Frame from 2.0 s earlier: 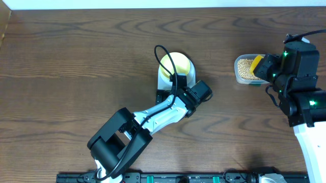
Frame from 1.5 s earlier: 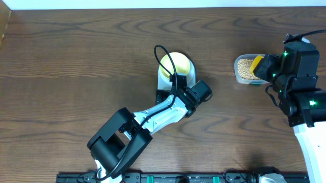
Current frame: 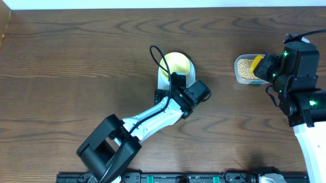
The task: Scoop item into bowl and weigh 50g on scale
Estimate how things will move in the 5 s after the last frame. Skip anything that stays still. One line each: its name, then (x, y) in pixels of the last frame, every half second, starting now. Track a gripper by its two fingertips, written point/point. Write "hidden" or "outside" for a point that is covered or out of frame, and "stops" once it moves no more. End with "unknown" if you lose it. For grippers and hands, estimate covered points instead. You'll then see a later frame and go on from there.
robot's left gripper: (159, 94)/(181, 96) (159, 91)/(182, 93) (159, 91)/(182, 93) (159, 91)/(182, 93) (159, 92)/(182, 93) (159, 92)/(182, 93) (158, 90)/(181, 91) (154, 87)/(178, 90) (142, 88)/(165, 99) (141, 84)/(159, 102) (143, 86)/(161, 102)

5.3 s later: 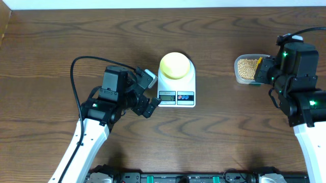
yellow measuring scoop: (262, 67) (260, 67) (266, 67) (272, 64) (269, 65) (266, 68) (263, 69) (261, 70) (262, 70) stops
robot's right gripper: (266, 60)/(266, 60) (264, 60)/(264, 60) (272, 56)/(272, 56) (273, 53)/(273, 53) (270, 53)/(270, 53) (266, 57)/(266, 57) (260, 60)/(260, 60) (263, 61)/(263, 61) (264, 62)/(264, 62) (271, 64)/(271, 64) (277, 65)/(277, 65)

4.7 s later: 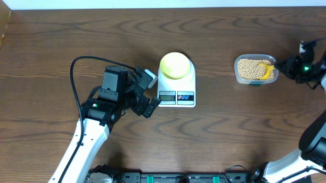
yellow measuring scoop: (264, 70) (264, 69) (263, 65) (265, 63) (265, 60) (259, 56) (243, 51) (228, 47) (212, 47) (193, 52) (184, 55)
robot's right gripper: (276, 64)/(276, 64) (276, 65)/(276, 65) (276, 60)/(276, 60) (282, 59)/(282, 59) (281, 57)/(281, 57) (278, 53)/(278, 53) (260, 43)/(260, 43) (242, 38)/(242, 38) (225, 40)/(225, 40) (204, 44)/(204, 44) (194, 46)/(194, 46)

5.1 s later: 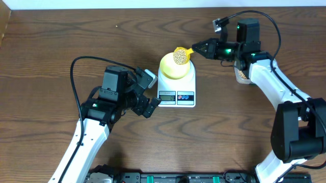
yellow measuring scoop: (183, 55) (179, 56) (177, 54) (178, 52) (171, 55) (170, 53) (179, 44) (222, 51) (246, 58) (264, 67) (265, 72)
robot's right gripper: (193, 47)/(193, 47) (187, 49)/(187, 49) (184, 50)/(184, 50) (184, 51)/(184, 51) (177, 56)/(177, 56) (176, 52)/(176, 52) (192, 38)/(192, 38) (234, 45)/(234, 45) (252, 49)/(252, 49) (269, 59)/(269, 59) (266, 63)/(266, 63)

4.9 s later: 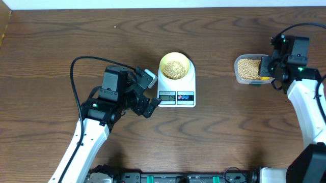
yellow measuring scoop: (266, 72) (260, 71) (256, 70) (255, 70) (257, 70) (260, 70) (262, 65) (262, 61) (263, 60) (262, 59) (257, 58)
robot's right gripper: (267, 63)/(267, 63) (261, 65)/(261, 65) (257, 63)/(257, 63) (261, 64)/(261, 64) (266, 66)/(266, 66) (274, 66)/(274, 66) (277, 60)/(277, 60) (276, 58)/(276, 58) (280, 59)/(280, 59) (278, 58)/(278, 58) (279, 55)/(279, 55)

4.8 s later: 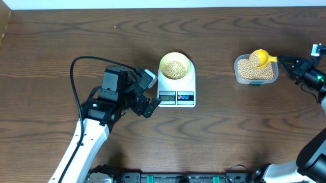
yellow measuring scoop: (261, 59) (250, 55) (234, 46) (211, 41) (194, 43) (187, 47) (179, 50) (177, 51) (178, 51) stops
robot's right gripper: (279, 57)/(279, 57) (267, 53)/(267, 53) (250, 42)/(250, 42) (224, 37)/(224, 37) (207, 40)/(207, 40) (198, 43)/(198, 43) (188, 47)/(188, 47) (186, 48)/(186, 48) stops

